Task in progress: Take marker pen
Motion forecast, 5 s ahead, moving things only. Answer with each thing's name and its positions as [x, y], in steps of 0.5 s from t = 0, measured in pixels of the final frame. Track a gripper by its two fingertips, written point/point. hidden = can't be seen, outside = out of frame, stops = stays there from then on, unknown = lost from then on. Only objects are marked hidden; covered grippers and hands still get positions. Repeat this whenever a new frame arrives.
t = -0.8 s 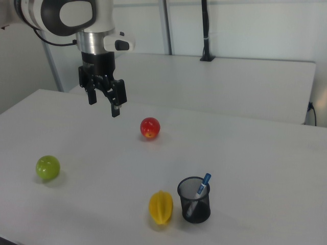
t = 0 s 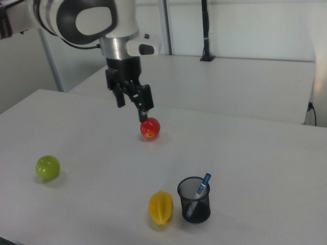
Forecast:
blue and white marker pen: [198, 195] [198, 195] [198, 195] [198, 195] [197, 187] [193, 167] [164, 151] [118, 149] [113, 168] [108, 187] [107, 189]
gripper: [142, 119]/[122, 106] [177, 135]/[158, 121] [208, 162]/[189, 147] [216, 181]/[201, 169] [214, 185]/[208, 181] [215, 169]/[211, 166] [185, 127]/[181, 125] [119, 135]/[115, 134] [112, 163]/[108, 162] [119, 172]/[113, 170] [134, 153]/[115, 148]

